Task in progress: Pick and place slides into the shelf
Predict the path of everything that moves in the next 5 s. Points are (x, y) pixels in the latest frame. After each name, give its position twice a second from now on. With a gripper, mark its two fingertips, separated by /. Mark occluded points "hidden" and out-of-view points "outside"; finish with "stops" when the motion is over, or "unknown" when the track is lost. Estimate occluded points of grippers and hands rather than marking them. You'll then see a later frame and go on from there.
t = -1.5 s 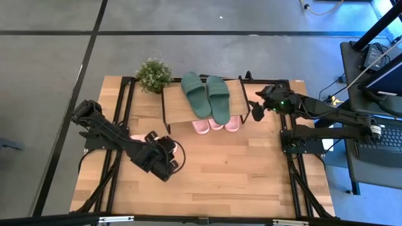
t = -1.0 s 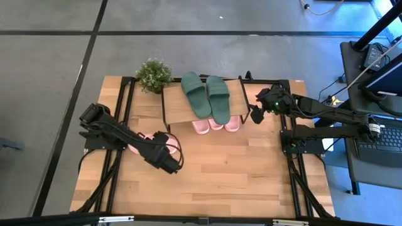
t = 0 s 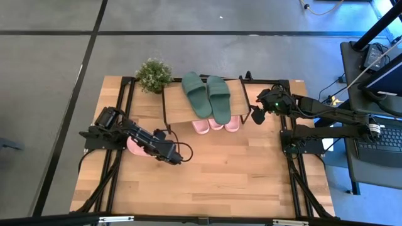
pink slide sandal: (151, 146) (151, 147) (151, 147) (151, 148) (155, 163) (172, 174) (186, 158) (187, 145) (185, 136) stops
robot's left gripper: (142, 142)/(146, 145) (143, 142)/(147, 146) (144, 142)/(148, 146) (145, 143)/(145, 143) (149, 152)/(149, 152) (180, 162)/(180, 162) (188, 147)/(188, 147) (187, 135)/(187, 135) (184, 125)/(184, 126) (184, 125)/(185, 127) (183, 125)/(184, 131)

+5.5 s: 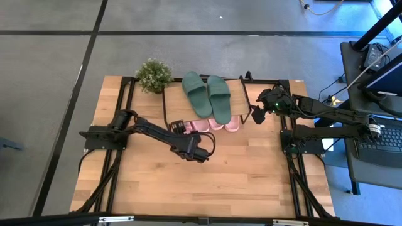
pink slide sandal: (184, 134) (184, 133) (183, 130) (181, 123) (179, 116) stops
robot's left gripper: (181, 130)/(184, 138) (202, 164)/(202, 173) (191, 159)/(193, 168) (187, 146)/(189, 154) (185, 138)/(187, 146) (185, 144)/(186, 153) (190, 137)/(190, 147) (169, 121)/(169, 130) (161, 119)/(161, 127) stops
robot's right gripper: (250, 107)/(257, 99) (250, 107)/(257, 99) (251, 107)/(258, 99) (251, 107)/(258, 99) (251, 107)/(258, 99) (251, 107)/(258, 99) (250, 107)/(257, 99) (253, 109)/(258, 99) (262, 110)/(266, 100) (268, 109)/(272, 99) (264, 109)/(268, 100)

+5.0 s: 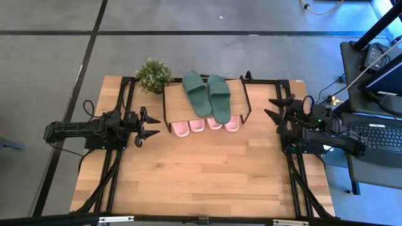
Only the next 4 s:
robot's right gripper: (265, 109)/(269, 100) (258, 111)/(261, 102) (256, 111)/(260, 102) stops

